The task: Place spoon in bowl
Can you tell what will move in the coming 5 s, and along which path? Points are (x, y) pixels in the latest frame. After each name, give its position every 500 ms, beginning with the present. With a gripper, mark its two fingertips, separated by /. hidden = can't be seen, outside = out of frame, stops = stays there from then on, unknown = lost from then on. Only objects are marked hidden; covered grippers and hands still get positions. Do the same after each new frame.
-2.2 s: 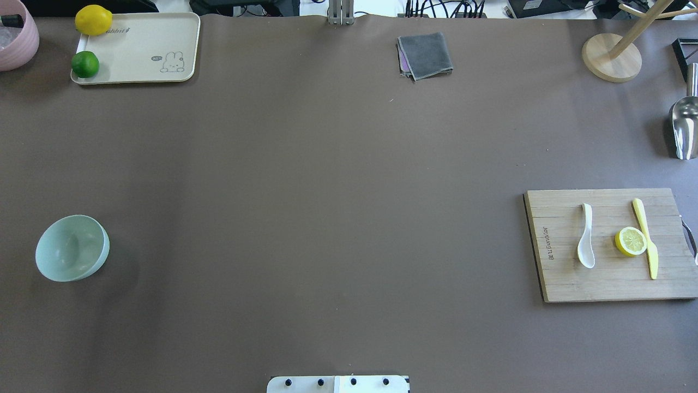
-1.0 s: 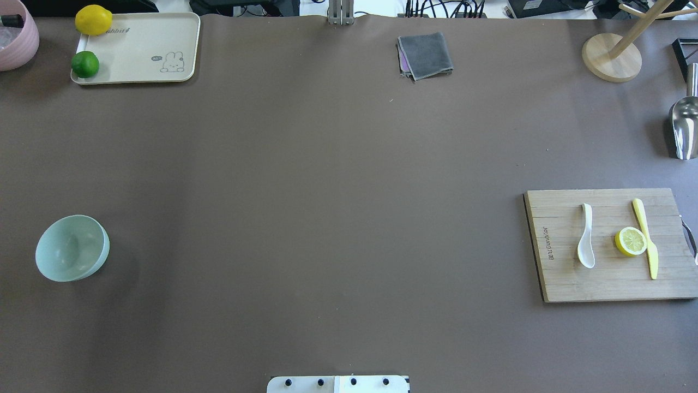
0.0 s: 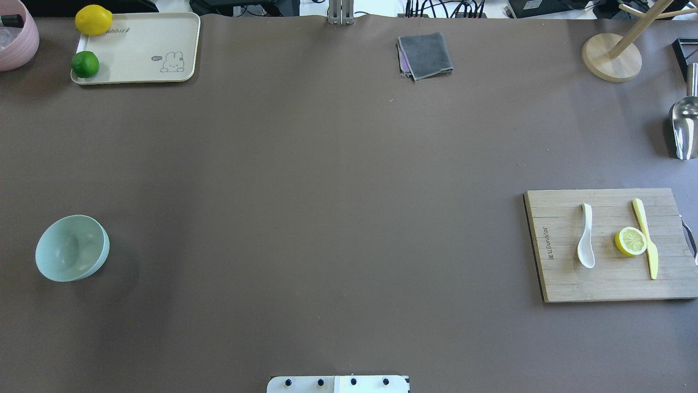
light green bowl: (72, 248) (72, 248) (72, 248) (72, 248) (74, 248) (87, 244) (135, 233) (234, 231) (315, 245) (335, 252) (340, 253)
robot's left gripper: outside outside (16, 214)/(55, 217) (31, 233)/(65, 239) (40, 238)/(65, 242) (56, 240)/(59, 240) (103, 228)/(104, 228) (205, 231)/(206, 231) (283, 249)/(284, 248) (303, 255)/(305, 255) (308, 256)/(309, 256)
robot's right gripper: outside outside outside outside outside outside (690, 187)/outside (646, 205)/(683, 202) (618, 222)/(655, 221) (584, 218)/(619, 221) (581, 220)/(614, 225)

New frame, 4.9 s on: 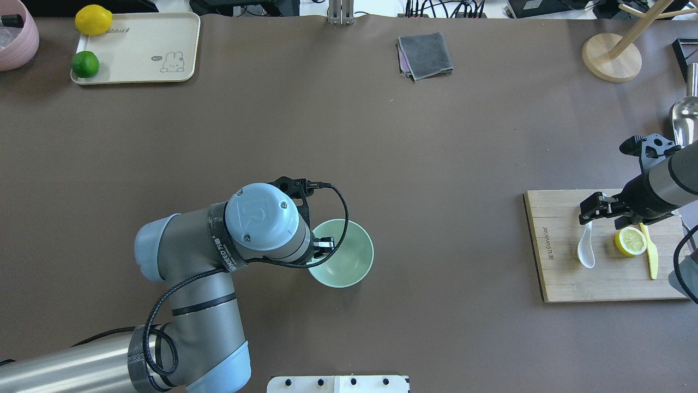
white ceramic spoon: (586, 237) (586, 237) (586, 237) (587, 237) (589, 237) (579, 231) (509, 223) (408, 233) (347, 253) (339, 250) (342, 246)
robot's left gripper: (307, 256)/(309, 256) (308, 256)/(310, 256) (308, 256)/(310, 256) (300, 250)/(320, 248) (260, 233)/(306, 228) (173, 201)/(219, 202) (49, 173)/(93, 185) outside/(3, 170) outside outside outside
robot's right gripper: (582, 220)/(616, 224) (578, 222)/(609, 226) (577, 227)/(603, 231) (579, 230)/(601, 233) (584, 231)/(594, 232) (576, 224)/(579, 225) (510, 209)/(512, 210) (403, 225)/(406, 226) (350, 246)/(353, 247) (344, 241)/(347, 242) (346, 238)/(352, 241)

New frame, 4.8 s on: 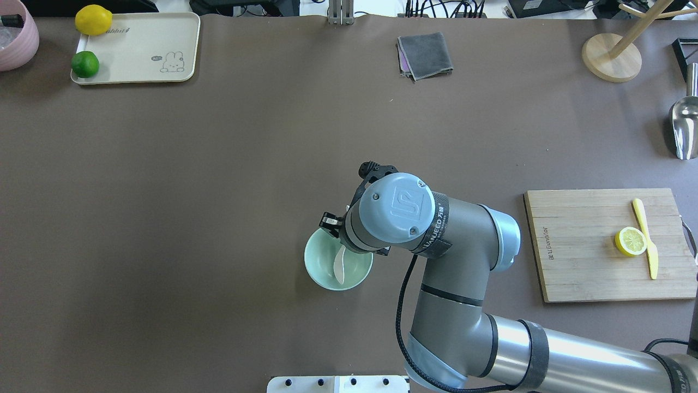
robot's right gripper: (346, 239)/(349, 240) (339, 233)/(363, 243) (410, 198)/(453, 215) (583, 155)/(627, 158) outside outside outside outside outside outside outside

